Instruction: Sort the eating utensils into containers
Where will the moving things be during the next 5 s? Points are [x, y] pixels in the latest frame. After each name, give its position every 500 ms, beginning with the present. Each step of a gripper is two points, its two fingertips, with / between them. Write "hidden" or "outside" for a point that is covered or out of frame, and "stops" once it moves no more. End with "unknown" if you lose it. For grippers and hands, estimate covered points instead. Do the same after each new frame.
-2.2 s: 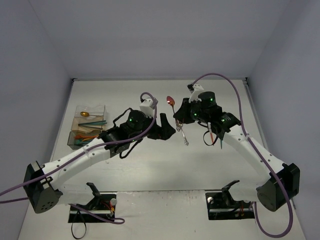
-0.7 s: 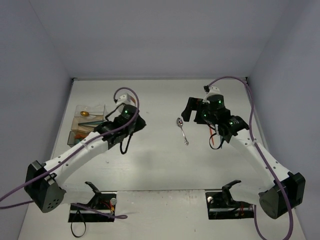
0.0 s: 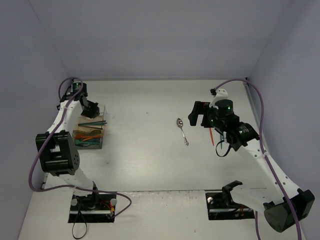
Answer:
robot's left gripper: [99, 114]/[99, 114] [103, 115]/[104, 115] [101, 113]/[102, 112] [101, 109]/[104, 104] [151, 121]/[164, 118] [163, 126]/[176, 124] [172, 131]/[183, 129] [177, 131]/[184, 130] [176, 132]/[179, 132] [163, 136]/[163, 136] [134, 111]/[134, 111]
robot's right gripper: [189, 116]/[206, 117] [192, 117]/[210, 117] [192, 117]/[210, 117] [192, 117]/[210, 117] [196, 117]/[214, 118] [196, 121]/[213, 123] [205, 125]/[222, 127] [209, 130]/[227, 131] [210, 129]/[228, 130] [210, 129]/[228, 129] [207, 128]/[226, 127]

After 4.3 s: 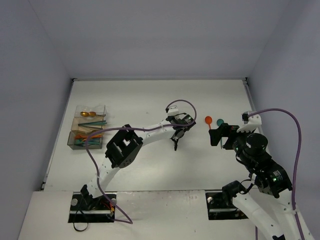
orange plastic spoon: [210, 129] [210, 129] [210, 129] [210, 129] [210, 129] [210, 129] [210, 129] [210, 129] [210, 129] [210, 129] [196, 127]
robot's left gripper: [172, 134]/[172, 134] [152, 133]/[152, 133] [111, 105]/[111, 105] [93, 110]/[93, 110] [90, 110]/[90, 110] [88, 112]/[90, 108] [86, 97]/[97, 87] [87, 117]/[102, 113] [100, 125]/[114, 124] [103, 126]/[117, 125] [105, 127]/[119, 126]
robot's right gripper: [210, 129]/[228, 129] [209, 128]/[227, 128] [206, 128]/[225, 127] [207, 126]/[226, 124] [208, 126]/[228, 123] [207, 125]/[227, 123] [196, 128]/[214, 129] [197, 128]/[210, 131] [204, 126]/[215, 129] [204, 132]/[212, 134] [199, 132]/[199, 132]

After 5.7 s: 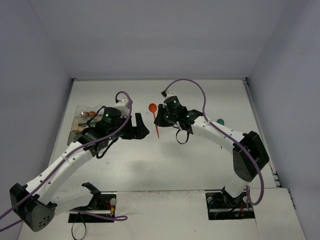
orange plastic spoon: [155, 119] [152, 118] [150, 117] [149, 117] [129, 114] [101, 104] [94, 106] [92, 108] [92, 111] stops
robot's left gripper: [135, 130]/[147, 131] [145, 129]/[153, 128] [152, 129]/[155, 129] [154, 130]/[154, 130] [138, 122]/[139, 122] [109, 106]/[109, 106] [102, 103]/[102, 103] [104, 105]/[103, 104] [100, 107]/[99, 104] [99, 110]/[96, 102] [93, 102]/[94, 89]
robot's right gripper: [157, 122]/[157, 122] [151, 121]/[151, 121] [151, 120]/[151, 120] [153, 117]/[162, 118] [185, 108]/[199, 112] [186, 115]/[201, 116] [186, 115]/[202, 116] [187, 115]/[202, 116] [188, 116]/[204, 117] [189, 116]/[206, 117] [202, 116]/[219, 119]

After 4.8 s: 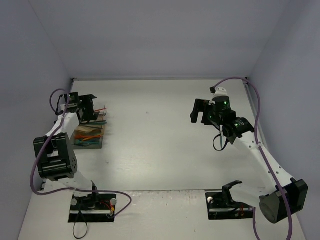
teal plastic spoon: [221, 132] [221, 132] [221, 132] [217, 131] [194, 130] [161, 124] [153, 119] [155, 120] [148, 121] [113, 108] [96, 106]
robot's left gripper: [98, 110]/[95, 99] [105, 105]/[113, 96] [106, 123]/[118, 120] [108, 127]/[119, 125] [111, 128]/[122, 127] [129, 133]/[140, 134] [146, 136]/[157, 136] [158, 133]/[159, 133] [156, 134]/[156, 134] [123, 114]/[124, 114] [106, 107]/[106, 107]
robot's right gripper: [192, 115]/[209, 117] [209, 122]/[225, 127] [214, 128]/[226, 134] [216, 129]/[222, 132] [201, 128]/[201, 129] [159, 119]/[160, 119] [151, 117]/[152, 117] [155, 118]/[155, 118] [156, 116]/[170, 117] [200, 105]/[217, 109] [197, 109]/[215, 112]

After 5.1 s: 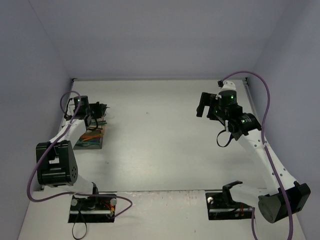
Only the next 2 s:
robot's left gripper: [106, 106]/[106, 105] [101, 103]/[101, 103] [100, 105]/[98, 102] [93, 104]/[92, 91] [53, 119]/[70, 108]
robot's right gripper: [198, 109]/[216, 111] [202, 108]/[220, 111] [202, 108]/[220, 111] [204, 108]/[223, 111] [222, 104]/[245, 107]

